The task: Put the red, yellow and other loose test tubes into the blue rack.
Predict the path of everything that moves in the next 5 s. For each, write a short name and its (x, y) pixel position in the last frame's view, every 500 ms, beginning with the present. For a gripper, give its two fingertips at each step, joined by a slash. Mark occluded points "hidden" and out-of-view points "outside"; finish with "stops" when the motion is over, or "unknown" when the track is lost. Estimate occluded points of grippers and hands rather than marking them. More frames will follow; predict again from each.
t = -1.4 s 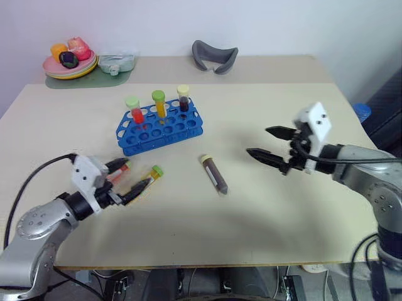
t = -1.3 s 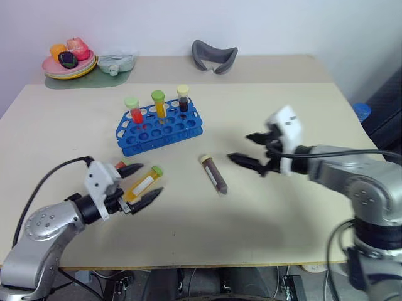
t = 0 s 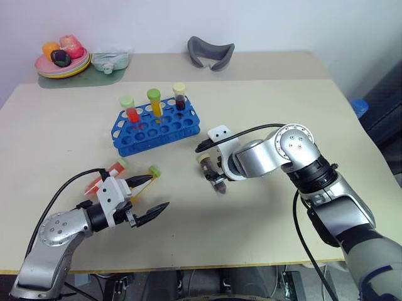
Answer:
dark brown test tube with cream cap: (212, 174) (212, 174) (212, 174) (212, 174) (214, 173) (216, 172) (218, 172) (219, 172) (212, 162) (191, 111) (183, 92)
left gripper: (154, 176)/(170, 202) (155, 177)/(171, 204) (156, 178)/(172, 204) (156, 178)/(172, 205) (155, 177)/(172, 204) (155, 177)/(172, 204) (155, 177)/(172, 204) (155, 177)/(172, 204) (149, 171)/(168, 197) (121, 146)/(147, 165) (122, 140)/(150, 154)
right gripper: (208, 177)/(229, 166) (206, 176)/(227, 165) (203, 175)/(225, 164) (201, 170)/(223, 162) (202, 167)/(221, 160) (205, 167)/(221, 160) (208, 166)/(220, 161) (209, 166)/(219, 161) (201, 156)/(213, 150) (175, 103)/(190, 95) (173, 77)/(192, 75)

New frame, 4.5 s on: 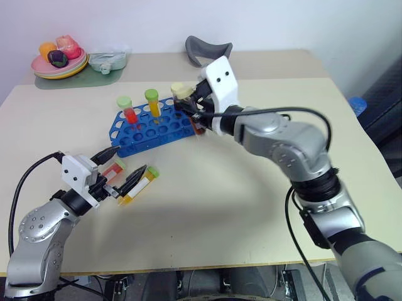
dark brown test tube with cream cap: (191, 111) (183, 92) (184, 98) (187, 103) (189, 108) (187, 115) (188, 115) (191, 115) stops
left gripper: (121, 146)/(147, 165) (122, 140)/(150, 154) (120, 138)/(148, 152) (119, 137)/(148, 151) (119, 137)/(148, 151) (118, 139)/(148, 152) (121, 143)/(150, 158) (126, 150)/(155, 165) (131, 157)/(161, 173) (136, 164)/(162, 180) (139, 170)/(162, 186)
right gripper: (175, 103)/(190, 95) (173, 77)/(192, 75) (174, 83)/(192, 81) (178, 88)/(196, 86) (178, 94)/(197, 90) (170, 91)/(196, 81) (188, 80)/(215, 68) (202, 125)/(220, 105) (215, 170)/(225, 141) (218, 191)/(224, 160) (217, 195)/(223, 163)

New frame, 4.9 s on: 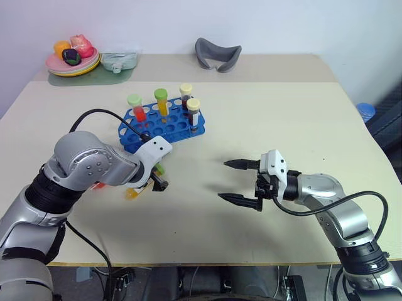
yellow test tube with green cap: (144, 182) (144, 182) (147, 186) (143, 183) (144, 132) (152, 95) (163, 107) (170, 114) (172, 117) stops
left gripper: (138, 170)/(163, 186) (141, 172)/(160, 185) (146, 177)/(156, 184) (144, 174)/(152, 181) (141, 121)/(154, 126) (145, 84)/(161, 84) (156, 96)/(171, 97) (161, 100)/(179, 103) (159, 99)/(184, 103) (153, 98)/(184, 102) (114, 116)/(144, 125)
right gripper: (217, 194)/(223, 163) (215, 195)/(221, 164) (215, 195)/(221, 163) (215, 194)/(221, 162) (212, 182)/(220, 151) (208, 166)/(221, 137) (209, 161)/(223, 134) (210, 159)/(224, 132) (209, 158)/(224, 132) (209, 158)/(224, 132) (214, 173)/(225, 145)

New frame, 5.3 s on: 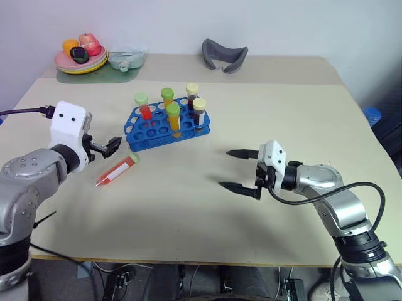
red test tube with light green cap: (119, 169) (117, 170) (117, 170) (116, 170) (114, 170) (134, 131) (122, 115) (131, 115) (144, 117) (143, 120) (145, 123)
left gripper: (90, 127)/(121, 138) (102, 156)/(127, 170) (107, 160)/(128, 175) (110, 161)/(127, 173) (114, 162)/(123, 170) (133, 119)/(145, 129) (115, 102)/(130, 103) (123, 104)/(138, 102) (136, 107)/(151, 105) (135, 109)/(150, 108) (137, 113)/(152, 112)
right gripper: (218, 182)/(226, 152) (222, 195)/(227, 164) (221, 197)/(227, 165) (220, 196)/(225, 164) (219, 193)/(224, 162) (215, 188)/(223, 157) (212, 182)/(220, 152) (211, 179)/(221, 150) stops

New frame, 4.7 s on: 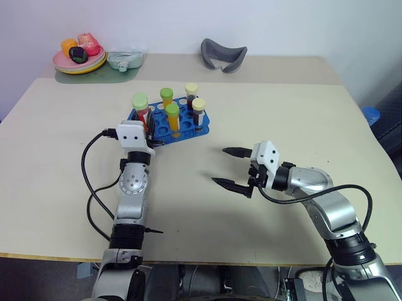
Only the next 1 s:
left gripper: (135, 110)/(150, 108) (138, 115)/(153, 114) (127, 110)/(160, 112)

